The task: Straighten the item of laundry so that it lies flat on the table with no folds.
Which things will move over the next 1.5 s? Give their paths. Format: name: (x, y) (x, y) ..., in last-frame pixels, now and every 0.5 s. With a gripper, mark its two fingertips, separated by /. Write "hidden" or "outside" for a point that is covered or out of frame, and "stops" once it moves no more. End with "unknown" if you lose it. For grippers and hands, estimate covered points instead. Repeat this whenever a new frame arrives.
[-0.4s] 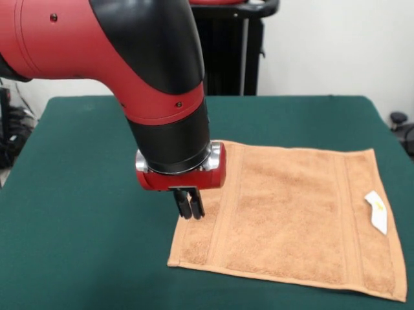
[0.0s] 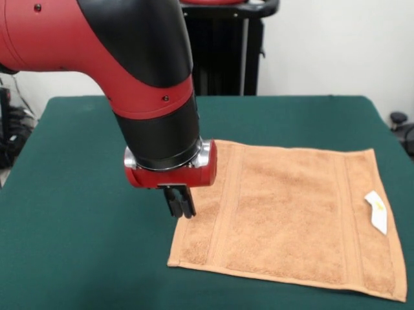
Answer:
gripper: (187, 215)/(187, 215) (184, 213)/(184, 213) (199, 213)/(169, 213) (198, 212)/(168, 212)

